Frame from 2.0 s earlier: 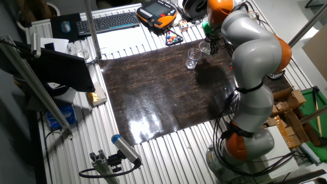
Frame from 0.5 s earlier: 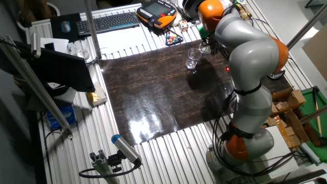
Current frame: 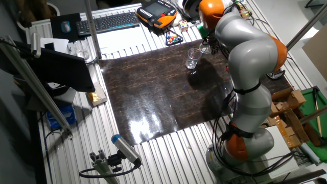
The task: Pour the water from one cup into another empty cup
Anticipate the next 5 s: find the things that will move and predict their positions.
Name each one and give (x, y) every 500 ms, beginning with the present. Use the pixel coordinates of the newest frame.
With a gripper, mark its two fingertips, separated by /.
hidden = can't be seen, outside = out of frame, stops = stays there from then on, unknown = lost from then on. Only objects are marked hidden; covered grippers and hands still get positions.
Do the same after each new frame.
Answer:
clear plastic cup: (209, 48) (209, 48) (208, 48) (208, 48) (206, 48) (205, 48) (203, 48) (201, 48) (199, 48) stops

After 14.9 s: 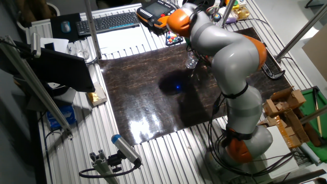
clear plastic cup: (197, 50) (202, 49) (205, 49) (206, 50) (207, 50) (207, 50) (206, 50) (204, 51) (200, 53) (196, 56) (193, 58)
gripper: (208, 40)/(212, 49) (208, 41)/(212, 50) (206, 44)/(210, 53) (204, 46)/(209, 55) (203, 47)/(208, 56) (203, 47)/(208, 55) (204, 47)/(208, 56) (203, 47)/(207, 56) (195, 50)/(199, 59) (191, 53)/(195, 62) (191, 53)/(195, 62)

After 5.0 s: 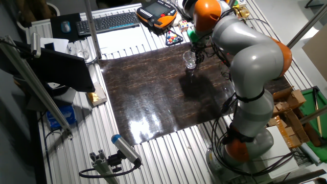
clear plastic cup: (193, 58) (193, 58) (187, 59) (180, 63) (175, 66) (174, 68) (173, 69) (173, 69) (172, 69) (169, 71) (164, 72)
gripper: (191, 53)/(195, 62) (191, 53)/(195, 63) (186, 54)/(189, 63) (178, 58)/(181, 67) (173, 61)/(177, 70) (172, 63)/(176, 72) (172, 64)/(175, 73) (172, 65)/(175, 73) (172, 65)/(175, 73) (168, 67)/(171, 76) (164, 68)/(166, 76)

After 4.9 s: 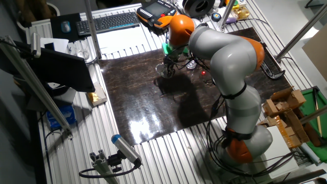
gripper: (164, 68)/(167, 76) (162, 69)/(164, 77) (161, 69)/(163, 78) stops

